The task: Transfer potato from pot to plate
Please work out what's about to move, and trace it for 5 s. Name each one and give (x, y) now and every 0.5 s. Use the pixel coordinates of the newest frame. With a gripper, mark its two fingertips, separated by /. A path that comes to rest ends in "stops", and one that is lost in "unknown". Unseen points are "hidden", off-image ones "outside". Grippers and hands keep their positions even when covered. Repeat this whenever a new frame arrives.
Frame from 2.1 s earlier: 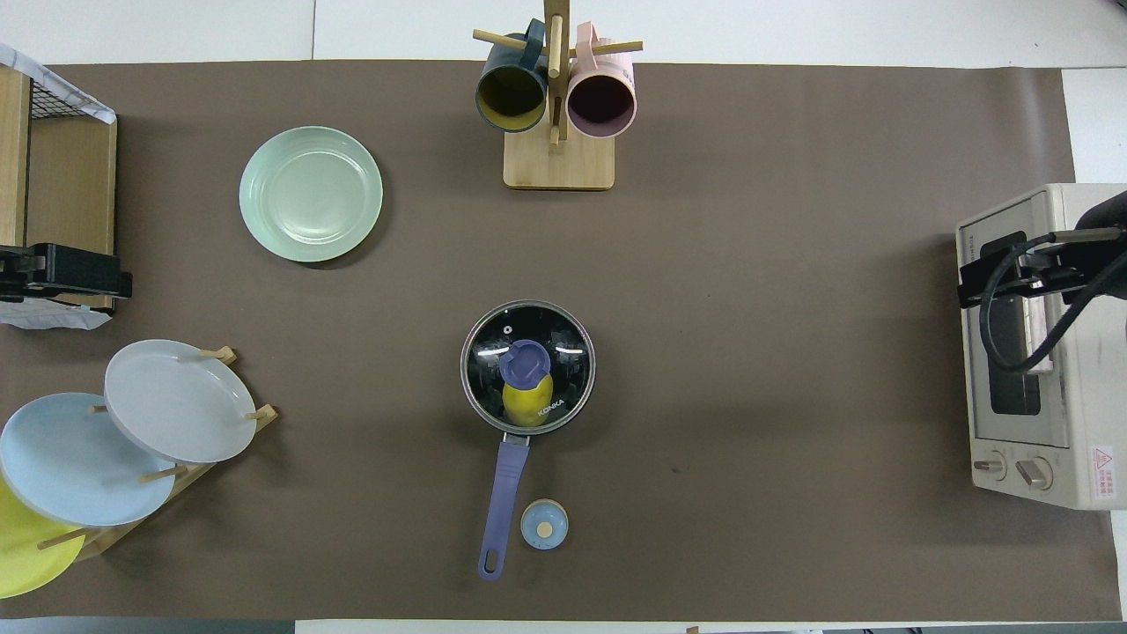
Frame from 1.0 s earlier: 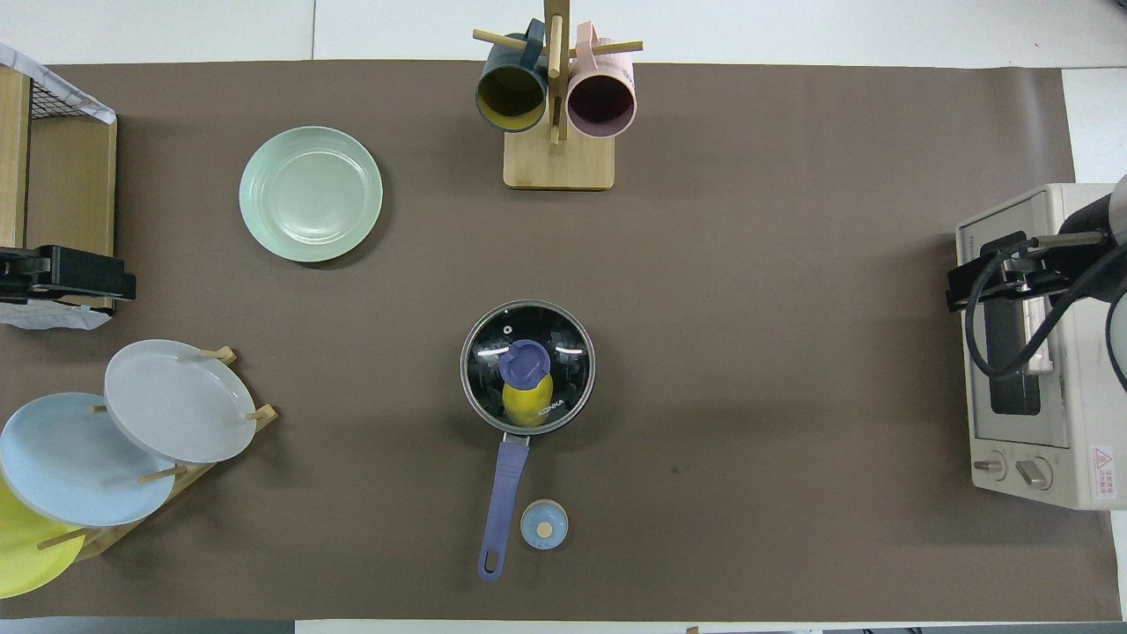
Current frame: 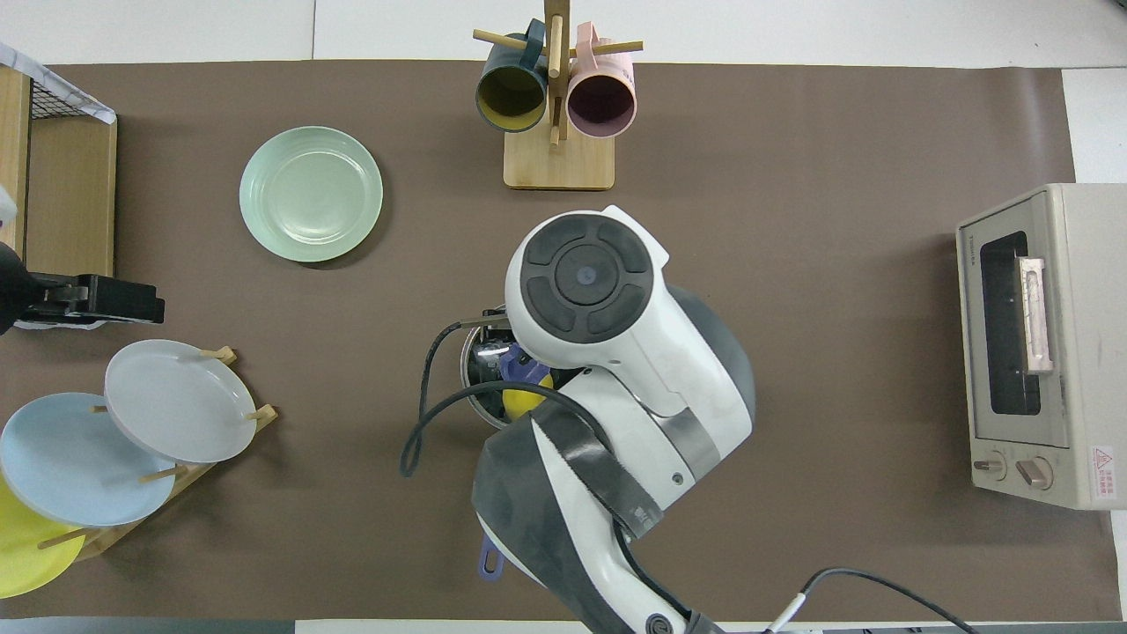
glass lid with blue knob: (528, 366) (528, 366) (528, 366) (528, 366) (534, 356) (647, 299) (804, 287) (851, 313) (857, 330) stops
robot's left gripper: (152, 308)/(52, 310) (152, 302)/(52, 304) (155, 303)/(55, 304) (183, 316)/(84, 313) (202, 336)/(105, 331) (253, 348)/(157, 347) (449, 354)/(367, 369) (531, 340)/(465, 359) (552, 357)/(487, 369) (558, 363)/(494, 371) (560, 374)/(497, 380)
robot's right gripper: (597, 328)/(517, 332) (552, 353)/(480, 362) (556, 358)/(486, 368) (549, 362)/(501, 369) (550, 356)/(502, 362) (678, 279)/(628, 290) (858, 271)/(812, 287) (876, 299)/(835, 317) (888, 320)/(848, 338) (888, 323)/(843, 343) (943, 291)/(875, 317)

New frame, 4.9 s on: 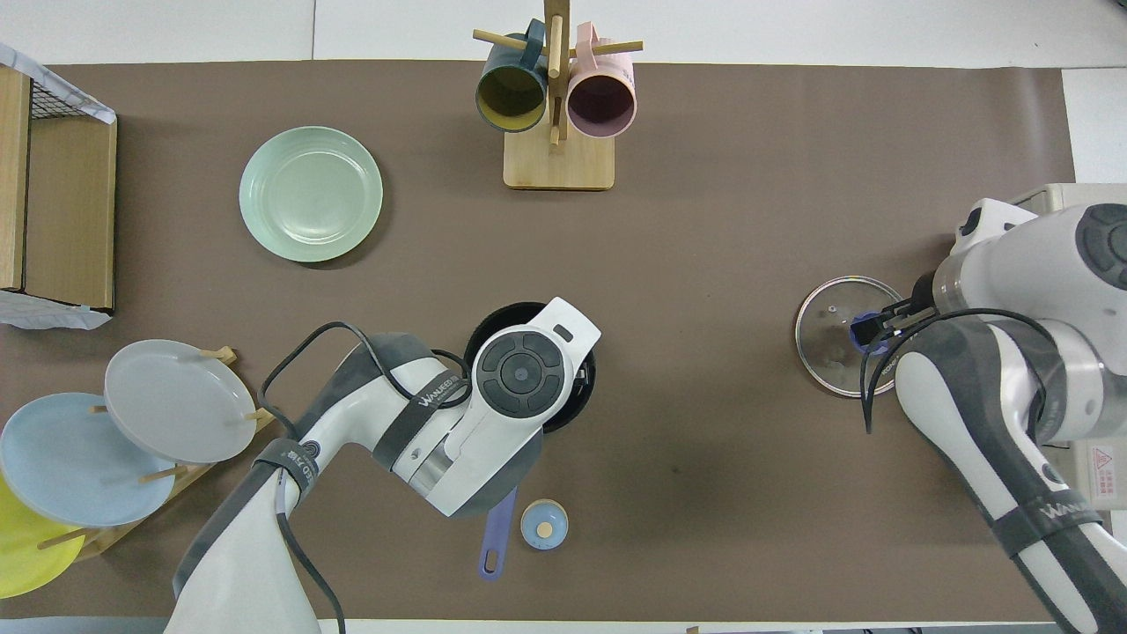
yellow potato: hidden hidden hidden (519, 375) (401, 290) (272, 200) (287, 192) (306, 210) (314, 216) stops
robot's left gripper: (560, 373)/(497, 379) (558, 381)/(495, 386) (548, 382)/(505, 385) (545, 368)/(500, 372) (450, 277)/(395, 289) (267, 167)/(215, 176) (321, 182)/(279, 188) (328, 202)/(287, 206) (312, 178)/(248, 182) (139, 206)/(47, 220) (99, 335)/outside
robot's right gripper: (923, 303)/(860, 329) (1020, 269)/(931, 291) (1046, 259)/(953, 279) (1043, 265)/(950, 284) (1043, 285)/(949, 303) (1054, 286)/(959, 302) (1062, 286)/(968, 301) stops

